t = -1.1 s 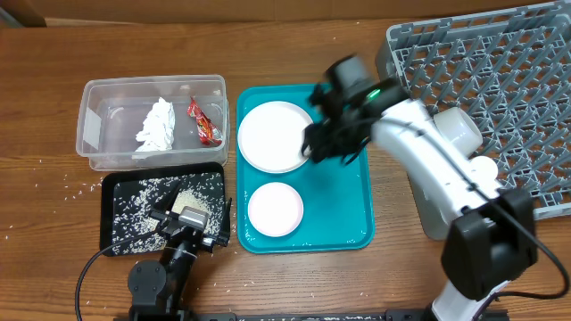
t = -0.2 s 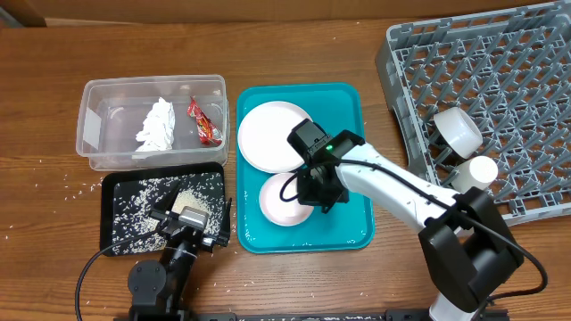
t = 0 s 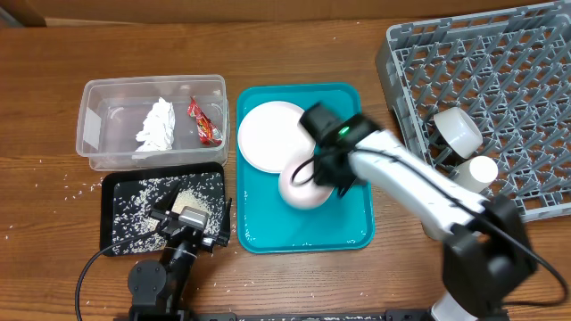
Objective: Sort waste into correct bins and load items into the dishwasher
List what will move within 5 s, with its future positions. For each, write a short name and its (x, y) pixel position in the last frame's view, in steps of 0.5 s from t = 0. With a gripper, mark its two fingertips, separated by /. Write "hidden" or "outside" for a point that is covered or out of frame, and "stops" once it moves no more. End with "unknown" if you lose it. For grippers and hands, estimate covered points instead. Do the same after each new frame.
small pink bowl: (305, 183) (409, 33) (466, 51) (446, 66) (429, 91) (425, 91) stops
pale pink plate: (277, 136) (277, 136) (277, 136) (277, 136) (277, 136) (277, 136) (278, 146) (330, 98) (431, 34) (513, 51) (516, 58)
robot's right gripper: (337, 178)/(337, 178) (454, 44)/(455, 44) (480, 59)/(480, 59) (450, 75)/(453, 74) (394, 108)/(426, 91) (312, 133)/(344, 131) (314, 155)/(317, 155) (351, 107)/(351, 107) (519, 50)/(519, 50) (557, 68)/(557, 68) (538, 73)/(539, 73)

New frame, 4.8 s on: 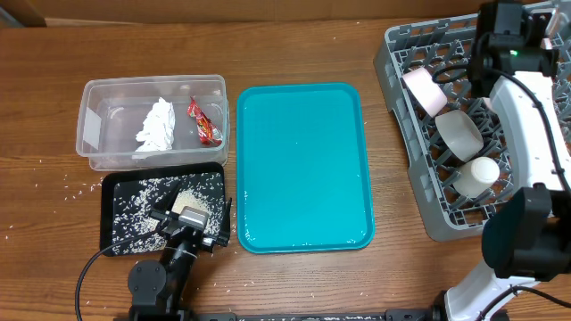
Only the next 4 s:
pale pink plate: (521, 61) (507, 54) (494, 47) (488, 44) (488, 44) (488, 46) stops
robot's right gripper: (550, 74)/(551, 74) (505, 73)/(519, 73) (427, 92)/(453, 86) (349, 98)/(399, 99) (367, 129)/(412, 128) (415, 138)/(477, 103) (402, 178)/(451, 161) (394, 189)/(438, 175) (392, 190)/(435, 177)

